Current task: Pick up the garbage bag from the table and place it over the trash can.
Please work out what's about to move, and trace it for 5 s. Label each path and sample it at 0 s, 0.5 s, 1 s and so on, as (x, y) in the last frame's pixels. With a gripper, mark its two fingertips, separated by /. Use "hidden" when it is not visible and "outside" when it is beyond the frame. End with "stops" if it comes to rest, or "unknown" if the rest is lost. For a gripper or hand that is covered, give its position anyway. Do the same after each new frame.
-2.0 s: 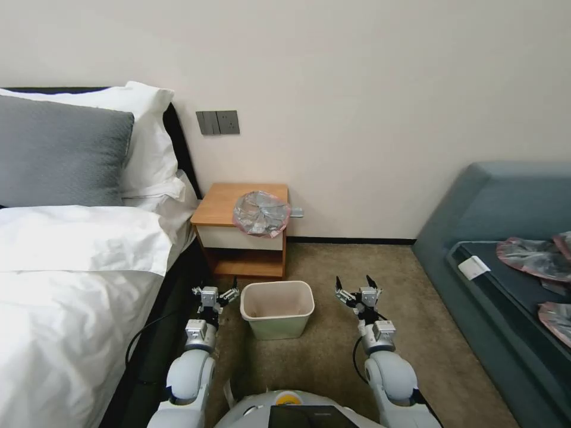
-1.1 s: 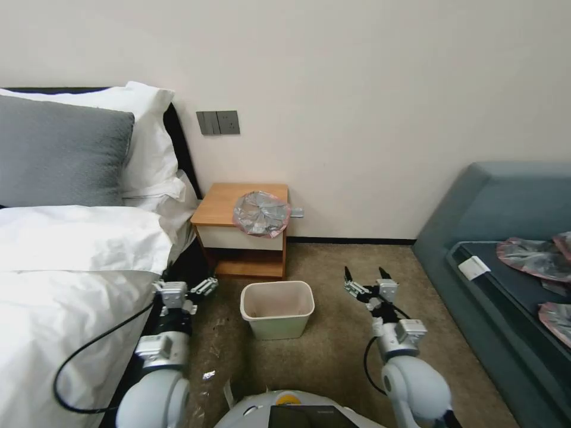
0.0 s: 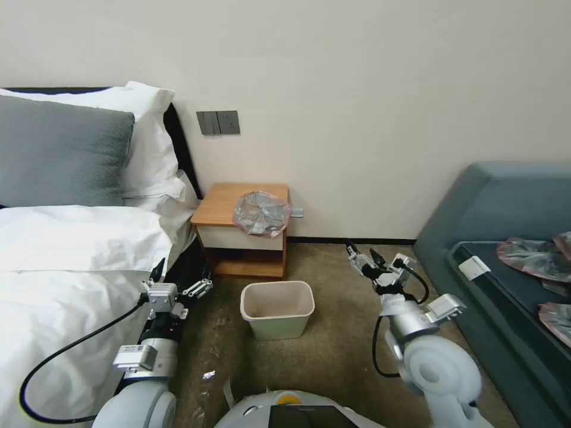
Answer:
gray garbage bag with red rim: (263, 214) (263, 214) (263, 214) (263, 214) (263, 214) (263, 214) (263, 214) (262, 214) (257, 226) (252, 259) (252, 292)
robot's left gripper: (165, 259)/(208, 260) (166, 257)/(208, 259) (162, 261)/(203, 260) (156, 267)/(197, 263) stops
robot's right gripper: (370, 249)/(347, 239) (358, 248)/(342, 236) (339, 235)/(327, 220) (316, 231)/(310, 214) (310, 224)/(307, 206) (303, 222)/(299, 205) (299, 218)/(296, 206) (294, 210)/(294, 208) (292, 215)/(292, 215) (285, 245)/(285, 245) (282, 274)/(282, 274)

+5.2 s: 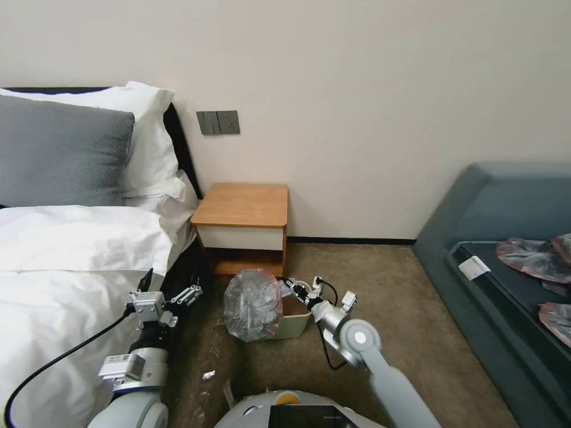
gray garbage bag with red rim: (252, 305) (254, 309) (255, 305) (255, 305) (255, 305) (255, 305) (256, 305) (257, 305) (259, 305) (262, 305) (264, 305)
robot's left gripper: (153, 269)/(196, 266) (154, 266)/(197, 263) (160, 261)/(203, 260) (188, 263)/(226, 265) (212, 283)/(235, 283) (216, 293)/(232, 293) (219, 294)/(237, 294) (224, 290)/(241, 291) (228, 292)/(244, 292) (231, 292)/(247, 293) (234, 294)/(249, 295)
robot's right gripper: (283, 279)/(283, 279) (294, 287)/(288, 281) (318, 282)/(306, 269) (338, 271)/(325, 256) (351, 265)/(335, 249) (353, 266)/(337, 250) (354, 267)/(338, 251) stops

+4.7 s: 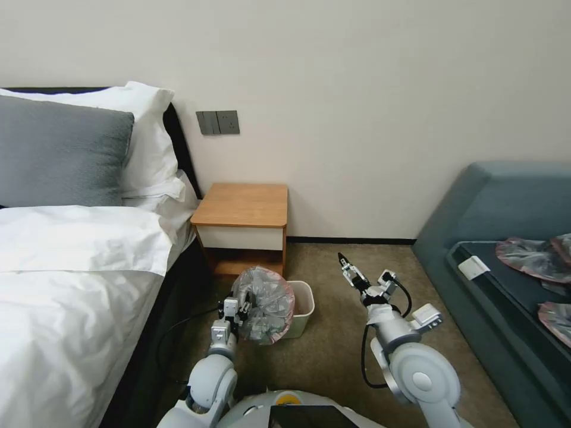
gray garbage bag with red rim: (263, 305) (265, 305) (267, 304) (267, 302) (267, 298) (268, 286) stops
beige trash can: (277, 309) (277, 309) (277, 309) (278, 308) (279, 303) (279, 289) (280, 288) (281, 287) (281, 284) (284, 285) (285, 288)
robot's left gripper: (233, 293)/(249, 294) (236, 294)/(251, 294) (237, 294)/(252, 294) (239, 295)/(252, 295) (246, 290)/(250, 290) (246, 271)/(249, 271) (251, 268)/(254, 269) (244, 268)/(247, 269) stops
robot's right gripper: (356, 270)/(340, 254) (353, 272)/(337, 256) (353, 275)/(336, 259) (353, 277)/(336, 261) (355, 270)/(337, 255) (338, 255)/(316, 248) (314, 270)/(298, 258) (303, 284)/(284, 274) (304, 283)/(284, 275) (307, 278)/(286, 272) (307, 275)/(286, 271)

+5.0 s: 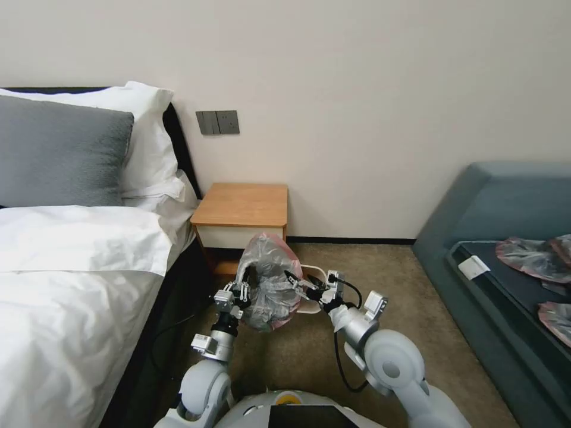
gray garbage bag with red rim: (269, 283) (269, 282) (269, 282) (274, 282) (278, 282) (279, 278) (280, 273) (277, 272) (276, 275) (276, 278) (270, 267)
beige trash can: (285, 288) (285, 288) (285, 287) (285, 287) (285, 287) (281, 281) (277, 274) (274, 272) (273, 275) (272, 279) (266, 269)
robot's left gripper: (245, 266)/(248, 266) (246, 265)/(249, 266) (246, 265)/(249, 265) (247, 267)/(250, 267) (246, 268)/(249, 268) (244, 266)/(247, 266) (239, 260)/(242, 260) (232, 254)/(234, 253) (233, 252)/(235, 251) (234, 257)/(237, 257) (227, 255)/(229, 254)
robot's right gripper: (307, 275)/(286, 271) (303, 274)/(282, 270) (296, 271)/(283, 268) (290, 269)/(289, 268) (296, 260)/(296, 260) (315, 242)/(315, 242) (319, 246)/(319, 246) (325, 252)/(316, 247) (332, 265)/(313, 259) (336, 257)/(317, 249) (331, 256)/(316, 244)

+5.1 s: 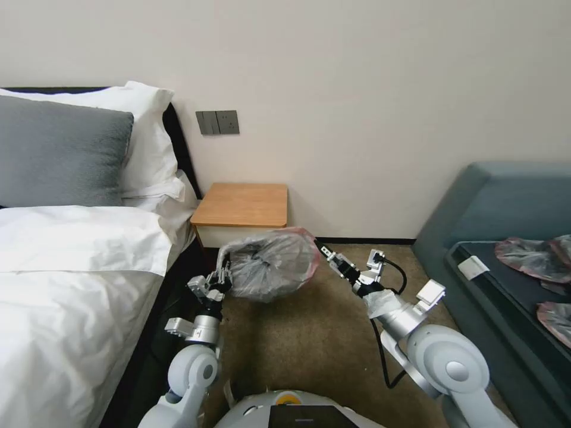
gray garbage bag with red rim: (269, 264) (257, 252) (256, 248) (256, 247) (258, 247) (262, 247) (266, 246) (263, 243) (260, 251) (267, 262) (271, 269)
beige trash can: (265, 267) (254, 256) (253, 251) (253, 251) (257, 250) (261, 248) (265, 247) (260, 243) (260, 253) (266, 263) (271, 270)
robot's left gripper: (225, 253)/(227, 253) (213, 249)/(215, 248) (212, 246)/(214, 244) (212, 245)/(214, 244) (216, 245)/(217, 243) (220, 245)/(222, 244) (223, 243)/(225, 242) (219, 243)/(221, 241) (219, 244)/(222, 243) (230, 248)/(233, 248) (235, 249)/(237, 249)
robot's right gripper: (330, 253)/(316, 240) (324, 242)/(312, 230) (313, 237)/(306, 223) (308, 232)/(301, 218) (305, 228)/(302, 222) (307, 227)/(307, 227) (310, 227)/(310, 227) (326, 241)/(320, 238) (336, 212)/(319, 211) (287, 232)/(267, 258) (254, 260)/(249, 271)

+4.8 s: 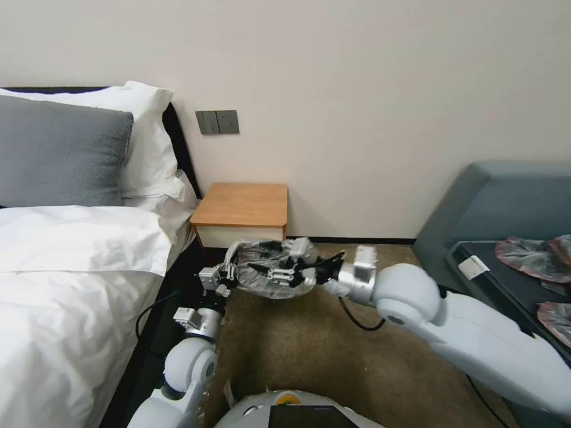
gray garbage bag with red rim: (271, 268) (272, 270) (272, 269) (279, 265) (281, 265) (283, 265) (284, 266) (286, 269) (284, 271) (273, 273) (269, 285)
beige trash can: (270, 269) (272, 271) (272, 270) (278, 268) (280, 269) (282, 269) (282, 270) (284, 272) (281, 273) (271, 275) (268, 286)
robot's left gripper: (234, 249)/(236, 249) (235, 250)/(238, 250) (234, 249)/(236, 249) (238, 246)/(241, 246) (243, 244)/(245, 245) (244, 244)/(246, 244) (242, 244)/(245, 245) (240, 247)/(243, 247) (239, 250)/(242, 251) (231, 263)/(233, 263) (229, 275)/(231, 274)
robot's right gripper: (259, 248)/(249, 268) (251, 266)/(251, 266) (257, 264)/(257, 264) (264, 264)/(264, 264) (266, 263)/(266, 263) (266, 260)/(266, 260) (266, 260)/(266, 260) (268, 264)/(268, 265) (271, 268)/(271, 268) (290, 250)/(280, 259) (354, 246)/(322, 258)

